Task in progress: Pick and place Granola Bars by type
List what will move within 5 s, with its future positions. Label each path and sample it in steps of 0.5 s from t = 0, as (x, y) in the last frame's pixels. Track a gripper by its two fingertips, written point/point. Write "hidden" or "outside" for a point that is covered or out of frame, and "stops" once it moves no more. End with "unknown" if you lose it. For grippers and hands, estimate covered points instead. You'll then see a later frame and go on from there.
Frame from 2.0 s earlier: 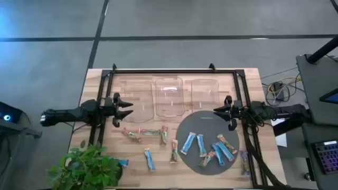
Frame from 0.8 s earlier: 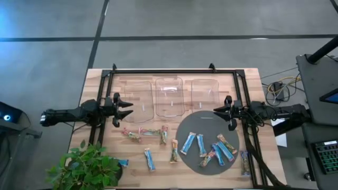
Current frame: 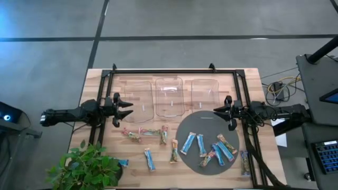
robot's right gripper: (214, 112)/(213, 110) (212, 107)/(212, 107) (229, 92)/(227, 92) (212, 124)/(211, 124) (234, 141)/(235, 139) (243, 142)/(245, 142) (252, 155)/(255, 154) (239, 153)/(242, 152) (240, 161)/(247, 158) (241, 165)/(249, 162) (241, 168)/(246, 163)

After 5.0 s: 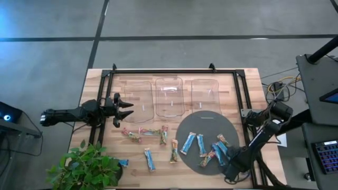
purple granola bar: (245, 164) hidden hidden hidden hidden hidden hidden hidden hidden hidden (216, 110)
robot's right gripper: (241, 168)/(246, 163) (250, 171)/(251, 165) (250, 168)/(249, 163) (238, 168)/(238, 163) (233, 160)/(233, 153) (238, 161)/(232, 151) (238, 162)/(232, 153) (238, 162)/(232, 154) (237, 158)/(235, 154) (238, 162)/(238, 160) (214, 110)/(215, 110)

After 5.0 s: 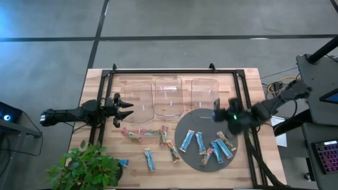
purple granola bar: (216, 110) (206, 97) (200, 101) stops
green and tan granola bar: (226, 141) (226, 141) (226, 141) (226, 141) (226, 141) hidden hidden hidden (169, 88) stops
robot's left gripper: (134, 106)/(134, 111) (134, 106)/(134, 111) (134, 106)/(134, 111) (134, 106)/(134, 111) (134, 106)/(134, 111) (134, 106)/(134, 111) (134, 106)/(134, 111) (134, 106)/(133, 108) (132, 100)/(130, 99) (127, 93)/(126, 93) (139, 107)/(140, 112)
robot's right gripper: (214, 110)/(215, 110) (206, 94)/(210, 94) (211, 115)/(216, 110) (226, 134)/(233, 130) (221, 139)/(227, 135) (218, 138)/(222, 136) (208, 124)/(209, 124) (178, 90)/(179, 90) (167, 86)/(170, 85) (167, 87)/(170, 80) (181, 88)/(186, 81)

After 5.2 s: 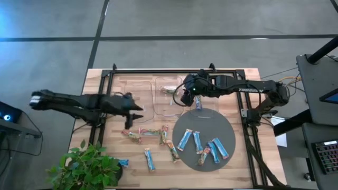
clear plastic container: (138, 102) (138, 102) (138, 102) (137, 106) (138, 111) (136, 102) (132, 87) (131, 85) stops
robot's left gripper: (143, 110)/(144, 115) (156, 127)/(155, 133) (158, 131)/(160, 136) (165, 135)/(170, 137) (158, 131)/(164, 133) (143, 134)/(148, 135) (151, 124)/(157, 125) (164, 133)/(170, 134) (162, 129)/(167, 130) (163, 132)/(168, 134) (164, 133)/(166, 134)
robot's right gripper: (184, 90)/(189, 83) (196, 95)/(200, 88) (206, 97)/(211, 91) (207, 97)/(212, 91) (207, 95)/(212, 89) (208, 95)/(213, 89) (209, 96)/(214, 90) (212, 97)/(217, 91) (212, 97)/(217, 91) stops

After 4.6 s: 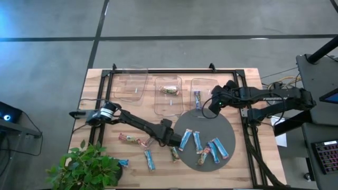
pink granola bar: hidden hidden hidden hidden (135, 87) hidden (144, 89) stops
robot's left gripper: (163, 132)/(168, 134) (165, 133)/(167, 134) (151, 94)/(153, 94) (136, 78)/(138, 78) (134, 82)/(137, 83) (134, 94)/(137, 95) (145, 98)/(148, 99) (149, 127)/(150, 131) (137, 140)/(137, 144) (135, 140)/(136, 143) (137, 134)/(136, 141)
robot's right gripper: (212, 98)/(217, 92) (213, 99)/(218, 93) (210, 95)/(215, 89) (208, 94)/(214, 88) stops

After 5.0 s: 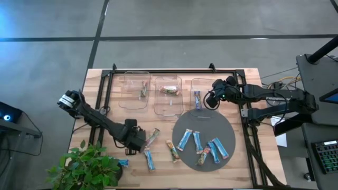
pink granola bar: hidden hidden hidden hidden (134, 119) (134, 93) (137, 89) stops
robot's left gripper: (137, 134)/(136, 141) (132, 136)/(132, 143) (131, 137)/(131, 142) (139, 143)/(139, 146) (141, 108)/(144, 110) (129, 83)/(132, 83) (142, 88)/(145, 91) (150, 124)/(153, 129) (153, 132)/(156, 136) (148, 134)/(151, 138) (148, 138)/(150, 140)
robot's right gripper: (209, 91)/(214, 86) (209, 91)/(214, 86) (209, 91)/(214, 86) (209, 91)/(214, 86) (208, 91)/(213, 85) (206, 90)/(212, 84) (206, 91)/(211, 85) (205, 92)/(210, 86) (207, 100)/(211, 93) (208, 100)/(211, 94) (211, 105)/(214, 98)

